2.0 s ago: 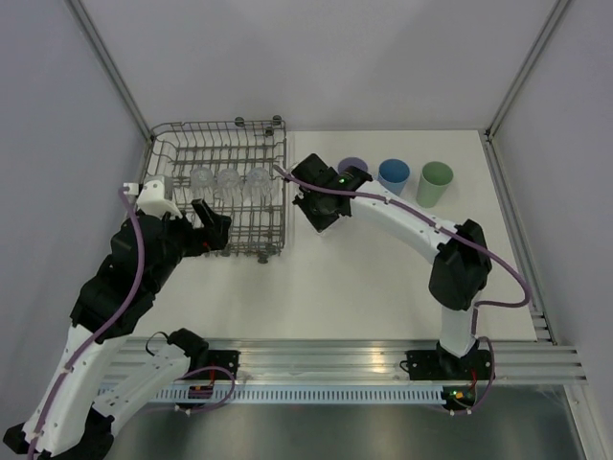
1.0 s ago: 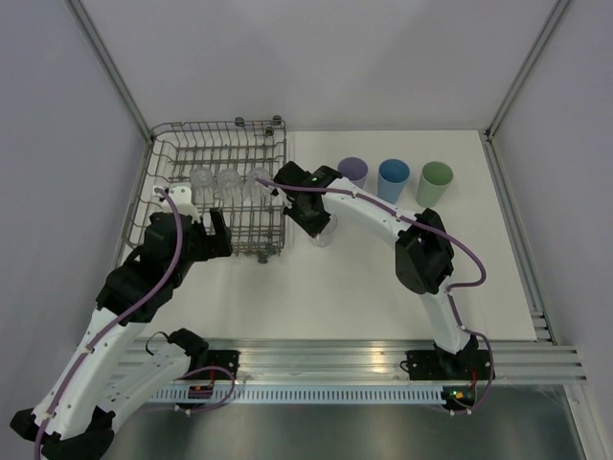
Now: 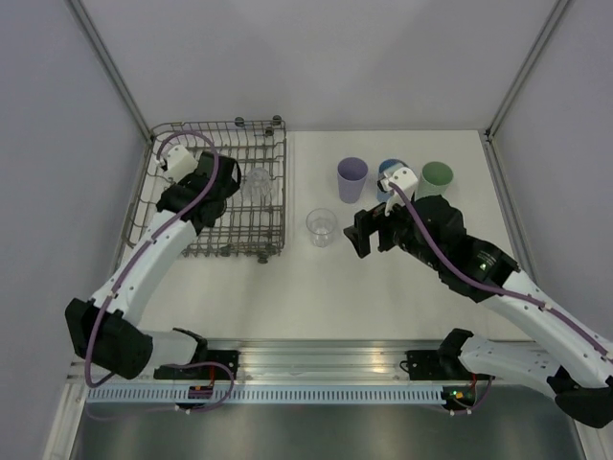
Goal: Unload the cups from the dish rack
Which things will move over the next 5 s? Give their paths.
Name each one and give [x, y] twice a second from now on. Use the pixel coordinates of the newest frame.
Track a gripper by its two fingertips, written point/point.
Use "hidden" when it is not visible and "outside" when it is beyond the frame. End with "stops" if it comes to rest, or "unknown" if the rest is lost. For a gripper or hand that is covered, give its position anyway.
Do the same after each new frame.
clear plastic cup: hidden hidden [202, 183] [202, 183] [202, 182] [200, 178] [195, 166] [230, 154] [259, 172] [277, 181] [293, 186]
robot's left gripper: [195, 209]/[221, 186] [185, 197]/[203, 171] [190, 186]/[207, 162] [192, 190]/[208, 171] [193, 188]/[207, 172] [188, 181]/[202, 164] [174, 165]/[188, 145] [212, 161]/[223, 143] [247, 176]/[247, 163] [264, 187]/[262, 176] [274, 189]/[272, 179]
robot's right gripper: [346, 229]/[377, 209] [348, 243]/[377, 223] [349, 248]/[377, 227] [346, 249]/[373, 229] [346, 250]/[373, 229] [347, 250]/[374, 228] [348, 244]/[376, 225] [319, 226]/[342, 215] [313, 199]/[327, 192] [291, 191]/[294, 186] [300, 192]/[300, 192]

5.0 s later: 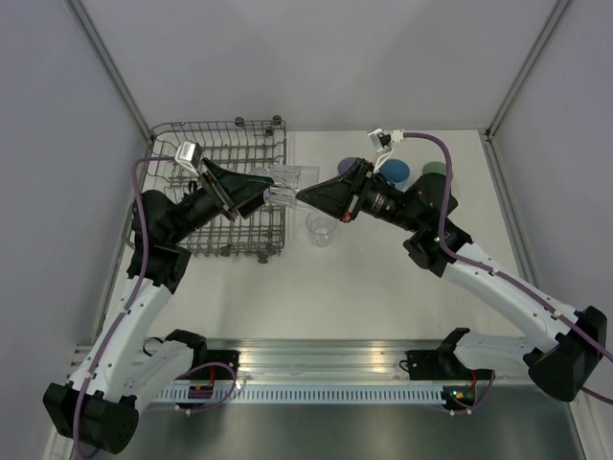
clear plastic cup: [291, 186] [331, 188] [367, 217] [369, 225] [363, 231] stops
robot's left gripper: [274, 188]/[271, 178] [256, 188]/[264, 173] [227, 201]/[250, 197] [215, 212]/[244, 213] [212, 215]/[242, 217] [213, 217]/[242, 219] [210, 214]/[241, 212] [208, 212]/[240, 201] [207, 197]/[236, 182] [214, 184]/[240, 167] [218, 187]/[240, 173]
robot's right gripper: [299, 192]/[299, 192] [328, 198]/[328, 198] [361, 222]/[361, 222] [358, 229]/[358, 229] [353, 236]/[353, 236] [349, 237]/[352, 235] [345, 233]/[357, 225] [346, 216]/[377, 199] [350, 228]/[379, 211] [349, 241]/[375, 224] [344, 245]/[369, 227]

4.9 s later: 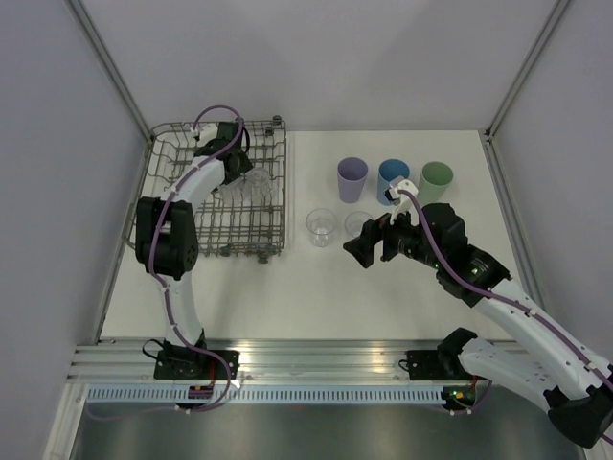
clear plastic cup: [228, 185] [228, 185] [224, 175] [256, 165] [304, 187] [316, 207] [321, 214] [323, 216] [356, 209] [386, 219] [409, 229]
robot's left gripper: [216, 186]/[240, 171] [219, 187]/[238, 175] [211, 172]/[231, 159] [223, 158]/[243, 143] [290, 187]/[296, 177] [307, 206]/[307, 199] [312, 210]/[311, 203] [310, 211]/[312, 201] [258, 209]/[278, 197] [240, 222]/[265, 213] [237, 227]/[264, 220]
robot's right gripper: [345, 244]/[370, 227] [343, 246]/[367, 228] [344, 244]/[368, 226] [344, 236]/[367, 221] [341, 226]/[356, 217] [336, 226]/[340, 217] [332, 221]/[332, 220] [335, 222]/[335, 222] [361, 216]/[361, 216] [389, 229]/[389, 229] [397, 232]/[397, 232]

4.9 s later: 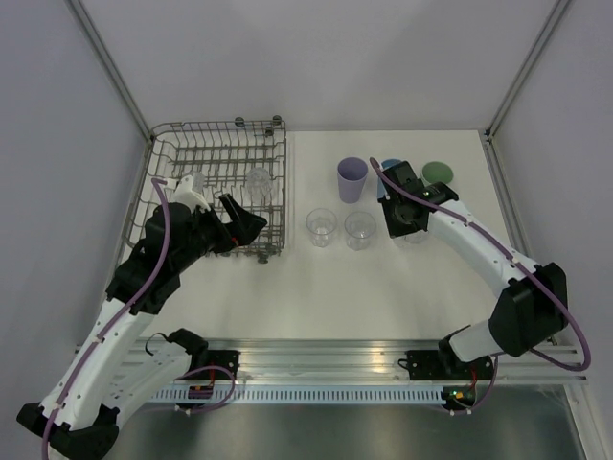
clear plastic cup: [411, 228] [399, 235] stops
robot's left gripper: [237, 227]/[264, 220] [238, 227]/[266, 220] [238, 227]/[267, 221] [239, 227]/[267, 221] [238, 227]/[266, 220] [231, 222]/[263, 214] [231, 200]/[263, 190] [239, 176]/[270, 168] [238, 179]/[267, 175] [249, 180]/[270, 177] [246, 176]/[267, 174]
robot's right gripper: [398, 232]/[398, 232] [387, 235]/[387, 235] [386, 236]/[386, 236] [384, 234]/[387, 233] [372, 233]/[402, 223] [385, 209]/[420, 200] [403, 210]/[439, 206] [407, 230]/[440, 220] [407, 236]/[439, 224] stops

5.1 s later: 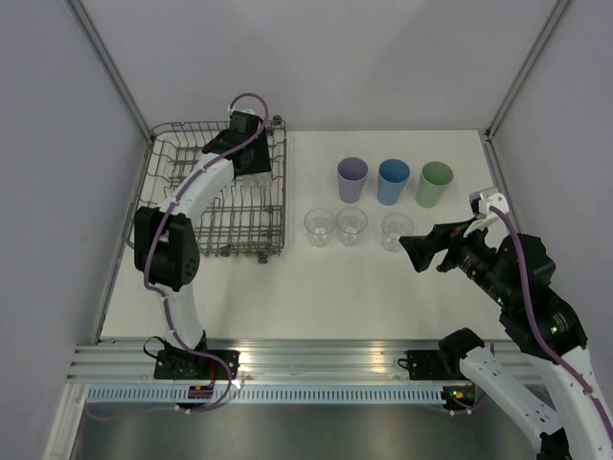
clear plastic cup: [255, 175] [276, 159] [302, 167] [322, 191] [331, 201] [336, 204] [364, 197] [428, 211] [442, 224] [441, 232] [439, 233]
robot's left gripper: [243, 170]/[265, 168] [245, 143]/[267, 137] [286, 165]/[292, 158] [310, 190]/[309, 184] [318, 196]/[319, 190] [319, 192]/[325, 183] [286, 183]/[309, 171] [267, 199]/[296, 194] [239, 227]/[271, 230] [235, 243]/[266, 249] [235, 243]/[266, 249]
robot's right gripper: [401, 236]/[432, 225] [387, 232]/[415, 227] [383, 216]/[399, 208] [361, 203]/[362, 197] [341, 217]/[341, 216] [344, 215]/[344, 215] [365, 204]/[365, 204] [416, 212]/[416, 212] [433, 221]/[433, 221] [429, 230]/[429, 230] [426, 230]/[428, 230]

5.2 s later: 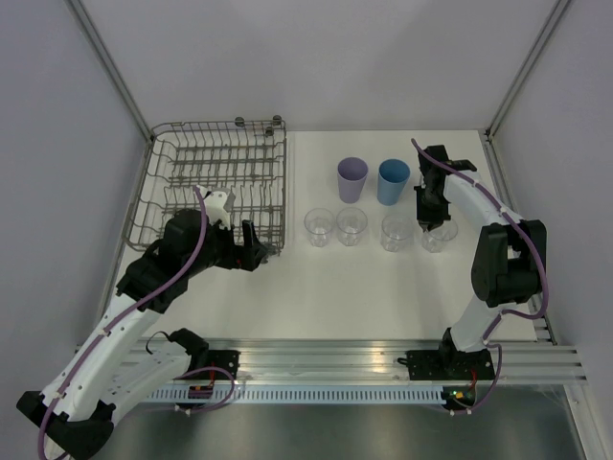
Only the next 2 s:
robot's left gripper: [235, 243]/[266, 249] [219, 237]/[252, 239] [181, 223]/[218, 218] [135, 238]/[177, 232] [129, 268]/[171, 265]
robot's right gripper: [426, 230]/[429, 230] [421, 220]/[447, 221] [435, 201]/[475, 203] [455, 230]/[498, 228] [480, 248]/[527, 248]

